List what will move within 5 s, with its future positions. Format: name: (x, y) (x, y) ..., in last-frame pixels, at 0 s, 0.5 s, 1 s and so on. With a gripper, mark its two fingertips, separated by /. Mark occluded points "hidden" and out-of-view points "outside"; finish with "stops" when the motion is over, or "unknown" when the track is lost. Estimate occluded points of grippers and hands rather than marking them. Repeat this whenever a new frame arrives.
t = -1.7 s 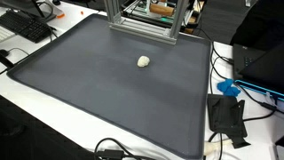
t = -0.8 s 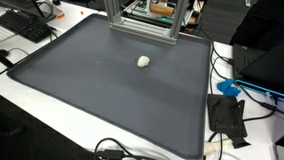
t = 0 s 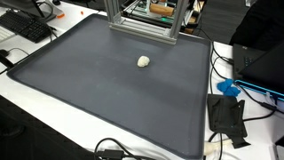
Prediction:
wooden dough roller: (162, 4) (162, 4) (162, 4) (162, 4) (162, 4) (162, 4) (162, 4) (162, 5) (159, 9) (155, 13) (150, 29)

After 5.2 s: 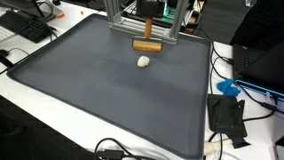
wooden dough roller: (147, 40) (142, 54) (140, 54) (141, 50) (142, 47) (144, 43) (143, 47) (143, 48) (144, 43) stops
black gripper: (146, 16)/(153, 17) (140, 35)/(146, 35) (137, 37)/(143, 37) (138, 34)/(144, 35) (139, 31)/(146, 31) (141, 27)/(147, 27) (140, 30)/(146, 30) (140, 31)/(146, 31) (141, 29)/(148, 29) stops

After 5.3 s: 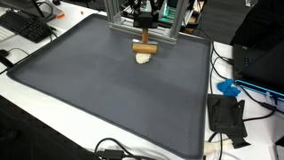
wooden dough roller: (145, 43) (147, 46) (145, 49) (146, 48) (148, 47) (148, 48) (147, 50) (146, 53) (146, 54) (146, 51) (147, 48)
black gripper: (142, 27)/(149, 27) (145, 29)/(151, 30) (143, 32)/(149, 34) (145, 31)/(150, 34) (146, 31)/(151, 34) (146, 32)/(152, 34) (145, 34)/(151, 35) (144, 36)/(150, 37) (144, 36)/(150, 37) (145, 34)/(151, 35) (145, 32)/(151, 33)

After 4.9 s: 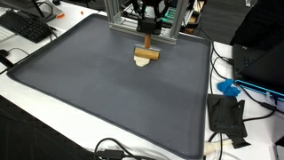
wooden dough roller: (147, 48) (147, 47) (146, 48) (143, 51) (141, 52) (147, 49) (146, 49) (140, 54) (145, 50) (153, 46) (155, 45)
black gripper: (145, 32)/(151, 33) (145, 31)/(152, 32) (144, 32)/(150, 34) (142, 34)/(147, 36) (141, 35)/(146, 38) (145, 34)/(150, 37) (145, 34)/(150, 37) (139, 36)/(144, 39) (143, 34)/(148, 37) (151, 32)/(155, 35) (152, 32)/(157, 35)

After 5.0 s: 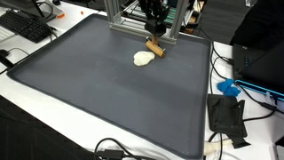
wooden dough roller: (155, 45) (154, 42) (154, 40) (152, 29) (151, 19) (152, 11) (156, 7) (160, 5) (161, 4) stops
black gripper: (152, 32)/(157, 35) (152, 27)/(157, 30) (151, 23)/(157, 25) (150, 6)/(156, 8) outside outside outside outside outside outside outside

